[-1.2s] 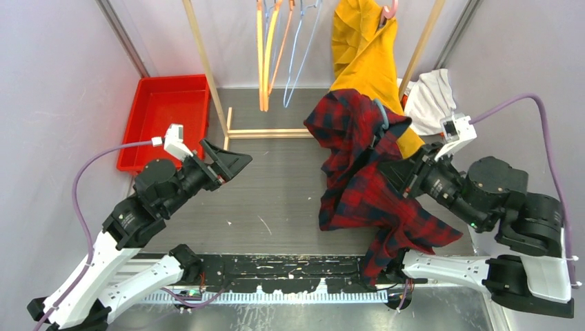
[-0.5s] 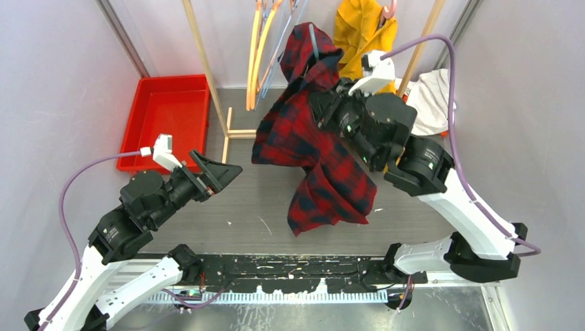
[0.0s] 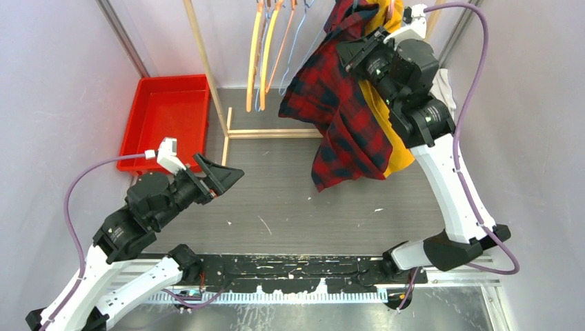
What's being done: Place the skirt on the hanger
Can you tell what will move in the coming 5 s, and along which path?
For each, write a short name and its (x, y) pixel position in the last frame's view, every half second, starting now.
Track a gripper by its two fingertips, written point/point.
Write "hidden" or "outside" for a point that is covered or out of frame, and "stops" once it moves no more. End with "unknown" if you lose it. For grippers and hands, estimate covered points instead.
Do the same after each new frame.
red and navy plaid skirt: (338, 102) (322, 97) (321, 96) (320, 93) (321, 96) (315, 96) stops
teal hanger: (336, 46) (309, 46) (308, 44) (307, 43) (306, 46) stops
yellow garment: (378, 90) (377, 78) (380, 70) (383, 66) (380, 70) (373, 78) stops
bunch of orange and blue hangers: (271, 50) (270, 52) (268, 52) (266, 52) (266, 52) (268, 52) (266, 52) (263, 51) (259, 49) stops
robot's left gripper: (227, 180)/(243, 170) (232, 185)/(251, 174) (234, 185)/(252, 175) (234, 185)/(253, 175) (236, 185)/(257, 175) (233, 178)/(256, 171) (215, 158)/(244, 156) (179, 155)/(207, 147) (183, 178)/(209, 173) (189, 170)/(214, 167) (196, 170)/(220, 169)
robot's right gripper: (337, 45)/(340, 47) (322, 44)/(324, 45) (315, 43)/(317, 45) (312, 39)/(314, 40) (313, 52)/(320, 56) (320, 70)/(341, 75) (351, 106)/(379, 104) (388, 122)/(416, 134) (391, 161)/(415, 174) (391, 165)/(413, 179) (385, 160)/(408, 172)

